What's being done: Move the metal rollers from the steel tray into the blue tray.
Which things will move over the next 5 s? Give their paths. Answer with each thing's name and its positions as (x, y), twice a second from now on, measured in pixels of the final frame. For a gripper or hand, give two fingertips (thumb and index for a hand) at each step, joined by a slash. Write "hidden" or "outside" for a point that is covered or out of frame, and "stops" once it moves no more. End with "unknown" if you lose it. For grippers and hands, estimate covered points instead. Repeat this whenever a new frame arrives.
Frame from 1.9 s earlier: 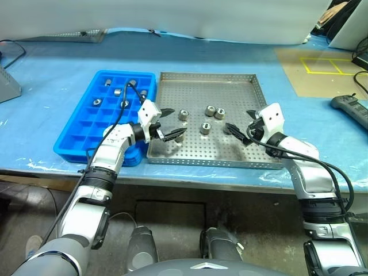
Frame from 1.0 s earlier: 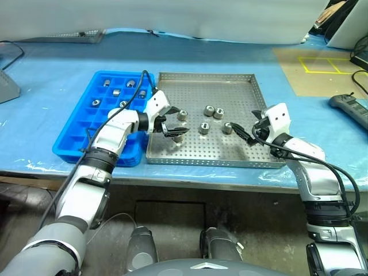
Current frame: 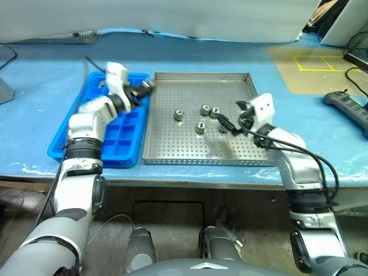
metal roller: (148, 85) (60, 90) hidden hidden hidden (75, 132) (73, 132) (69, 134) (69, 134) hidden hidden
metal roller: (179, 115) (202, 114) (197, 114) (193, 114) (183, 114) (176, 114) (170, 109) (162, 97) (146, 75) (101, 85) (105, 98)
metal roller: (201, 128) hidden hidden hidden (205, 128) (199, 127) (195, 126) (192, 126) (192, 125) (210, 128) (210, 127)
metal roller: (224, 128) hidden hidden hidden (229, 127) (222, 126) (218, 125) (215, 124) (215, 123) hidden hidden
metal roller: (205, 110) hidden hidden hidden (210, 110) (203, 109) (199, 109) (196, 109) (196, 108) (217, 110) (217, 109)
metal roller: (214, 113) (241, 117) (236, 116) (230, 115) (219, 113) (213, 112) (209, 111) (205, 110) (205, 110) (227, 113) (227, 113)
left gripper: (146, 84)/(154, 87) (62, 92)/(69, 92) (97, 81)/(108, 84) (132, 70)/(146, 75) (171, 78)/(186, 87) (171, 101)/(184, 105) (168, 106)/(179, 106) (160, 96)/(171, 96) (144, 76)/(154, 76) (100, 87)/(110, 87) (103, 101)/(114, 100)
right gripper: (236, 102)/(217, 114) (206, 108)/(190, 120) (217, 109)/(199, 120) (228, 110)/(208, 120) (248, 117)/(226, 125) (265, 126)/(240, 132) (271, 126)/(244, 132) (268, 122)/(242, 127) (259, 115)/(235, 121) (228, 108)/(208, 117) (225, 110)/(206, 119)

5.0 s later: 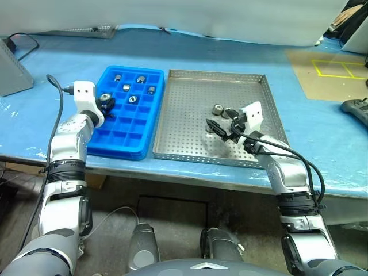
metal roller: hidden (86, 124) (73, 132) (57, 141) (53, 144) hidden (103, 113) (104, 112) (108, 111) hidden (91, 117)
metal roller: (105, 98) hidden hidden (79, 126) (82, 124) (113, 109) (123, 104) (125, 103) (128, 102) hidden (112, 107)
metal roller: (210, 127) (207, 127) (195, 126) (182, 125) (171, 116) (129, 114) (106, 125) (105, 124) hidden hidden hidden
metal roller: hidden (231, 126) (219, 124) (205, 121) (202, 121) hidden hidden hidden hidden hidden hidden
metal roller: (217, 109) (213, 109) (200, 108) (185, 107) (182, 107) hidden (226, 108) (226, 107) hidden (217, 105) (214, 105)
metal roller: (227, 113) (222, 112) (209, 111) (194, 109) (198, 109) (228, 111) (236, 111) (236, 111) (239, 111) (230, 109) (223, 108)
left gripper: (103, 101)/(114, 100) (148, 83)/(163, 88) (167, 97)/(180, 103) (181, 120)/(190, 126) (171, 113)/(184, 115) (132, 111)/(144, 114) (108, 124)/(120, 124) (104, 122)/(117, 123) (110, 114)/(126, 117) (140, 96)/(155, 102) (167, 91)/(181, 100)
right gripper: (225, 110)/(206, 119) (243, 111)/(221, 119) (265, 121)/(240, 126) (289, 133)/(260, 135) (266, 120)/(240, 124) (210, 100)/(192, 111) (183, 96)/(169, 111) (183, 99)/(168, 114) (196, 97)/(179, 109) (216, 96)/(197, 106) (231, 105)/(214, 109)
human hand on the right: outside outside outside outside outside outside outside outside (252, 131)/(247, 121) (270, 108)/(269, 92) (203, 92)/(201, 85)

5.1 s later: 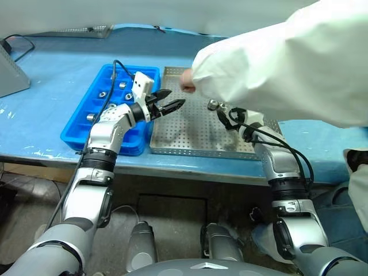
metal roller: (91, 117) (92, 117) (91, 117) hidden hidden hidden hidden (128, 101) (127, 101) (128, 100) (131, 99)
metal roller: (112, 107) (113, 106) (112, 106) hidden (126, 100) (134, 98) (142, 96) (149, 94) (147, 94) (148, 94) hidden
metal roller: hidden (174, 102) (174, 102) (185, 102) (187, 102) (193, 103) (199, 103) (205, 104) (199, 83) (154, 82) (149, 101)
metal roller: (213, 105) hidden (213, 105) hidden (229, 105) (237, 107) (245, 109) (251, 111) hidden (248, 110) (251, 111)
metal roller: (222, 108) hidden hidden hidden (239, 108) (246, 110) (254, 113) (261, 116) stops
left gripper: (171, 91)/(185, 101) (172, 94)/(185, 104) (158, 93)/(172, 102) (128, 100)/(145, 107) (121, 104)/(138, 112) (112, 108)/(131, 114) (103, 112)/(124, 116) (97, 115)/(119, 118) (57, 101)/(83, 98) (51, 103)/(76, 99) (45, 105)/(71, 101)
right gripper: (234, 108)/(217, 110) (235, 108)/(217, 113) (211, 100)/(197, 103) (189, 85)/(179, 97) (190, 95)/(183, 103) (196, 97)/(189, 104) (201, 98)/(195, 105) (206, 99)/(201, 106) (197, 75)/(196, 87) (152, 75)/(148, 85) (145, 93)/(143, 102)
human hand on the right: (185, 90)/(182, 86) (175, 102)/(169, 94) (330, 88)/(329, 81) outside outside outside outside outside outside outside outside

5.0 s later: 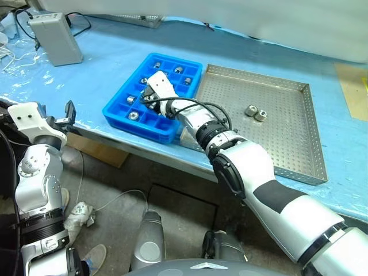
metal roller: (131, 99) (132, 99) (126, 101) hidden hidden hidden hidden (106, 107) stops
metal roller: hidden (152, 93) (146, 94) (128, 98) (131, 97) (131, 97) (131, 97) hidden (128, 98) stops
metal roller: (133, 116) (135, 115) (129, 116) hidden hidden hidden hidden hidden (112, 122) stops
metal roller: (149, 101) (156, 108) (151, 108) (135, 113) (137, 112) (137, 112) (137, 112) hidden hidden hidden hidden
metal roller: (251, 111) (252, 111) (246, 109) (228, 104) (230, 104) (225, 99) (214, 87) (192, 79) (171, 86) (164, 88) (160, 66)
metal roller: (260, 116) (262, 116) (255, 113) (237, 108) (238, 108) (233, 103) (222, 93) (202, 84) (182, 91) (175, 93) (174, 70)
left gripper: (45, 105)/(71, 101) (49, 106)/(74, 102) (90, 89)/(112, 88) (113, 91)/(131, 92) (113, 96)/(131, 95) (116, 94)/(135, 93) (127, 91)/(144, 89) (151, 78)/(167, 78) (168, 79)/(181, 76) (163, 83)/(173, 75) (159, 60)/(165, 55)
right gripper: (145, 93)/(143, 102) (153, 95)/(151, 109) (179, 74)/(174, 85) (242, 53)/(235, 67) (238, 85)/(227, 97) (231, 97)/(221, 103) (222, 85)/(214, 94) (209, 81)/(195, 87) (188, 89)/(174, 94) (181, 91)/(168, 97) (179, 72)/(168, 70)
human hand on the left: outside outside outside outside (29, 79)/(54, 99) (47, 97)/(66, 117) outside outside outside outside outside

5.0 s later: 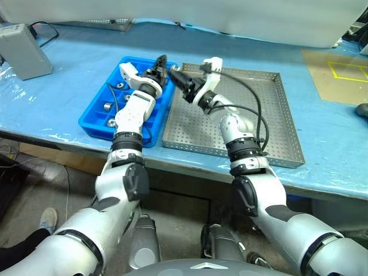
metal roller: (108, 106) hidden (109, 107) (109, 107) (105, 107) (111, 105) (110, 105) (112, 105) (106, 108) (100, 111) (96, 113)
metal roller: (128, 98) hidden hidden hidden (125, 99) (131, 97) (131, 97) (132, 97) (126, 99) (120, 102) (115, 103)
metal roller: (112, 122) hidden hidden hidden (110, 124) (116, 121) (115, 121) (116, 121) (111, 124) (105, 127) (101, 129)
metal roller: (160, 66) (135, 74) (145, 94) (149, 109) (147, 115) hidden hidden (153, 113) hidden hidden hidden
metal roller: (174, 70) (193, 71) (195, 71) (191, 75) (155, 99) (129, 121) (137, 119) (146, 129) hidden hidden hidden
left gripper: (159, 60)/(165, 55) (135, 70)/(141, 67) (145, 86)/(154, 86) (144, 86)/(159, 85) (83, 53)/(101, 46) (74, 65)/(94, 60) (73, 64)/(94, 59) (86, 63)/(105, 59) (119, 73)/(137, 74) (152, 83)/(168, 90) (172, 89)/(188, 99)
right gripper: (179, 72)/(168, 70) (196, 72)/(187, 71) (197, 72)/(189, 71) (194, 76)/(185, 75) (161, 98)/(150, 103) (135, 117)/(126, 127) (143, 116)/(135, 125) (157, 103)/(144, 119) (189, 99)/(173, 110) (221, 95)/(202, 100) (240, 94)/(219, 95)

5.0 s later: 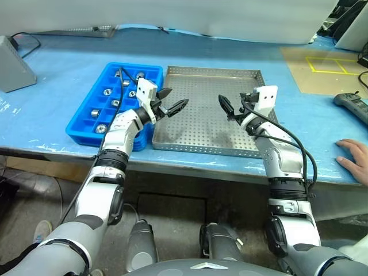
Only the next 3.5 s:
metal roller: (95, 113) (94, 114) hidden hidden (105, 109) stops
metal roller: (115, 103) (114, 103) (127, 100) (130, 99) (126, 100) stops
metal roller: (101, 129) (99, 130) (112, 124) hidden hidden (108, 126) hidden hidden
metal roller: hidden (134, 135) (145, 130) (147, 129) (144, 131) stops
left gripper: (172, 89)/(189, 99) (165, 87)/(181, 97) (125, 90)/(143, 99) (145, 92)/(162, 101) (165, 90)/(181, 99) (168, 89)/(184, 98) (163, 87)/(179, 97) (162, 89)/(179, 99)
right gripper: (240, 94)/(219, 95) (234, 94)/(213, 95) (228, 89)/(209, 92) (235, 88)/(215, 89) (241, 85)/(220, 86) (237, 89)/(217, 91) (221, 95)/(201, 101) (210, 98)/(192, 106)
human hand on the right: (337, 159)/(337, 143) (326, 172)/(338, 157) outside outside outside outside outside outside

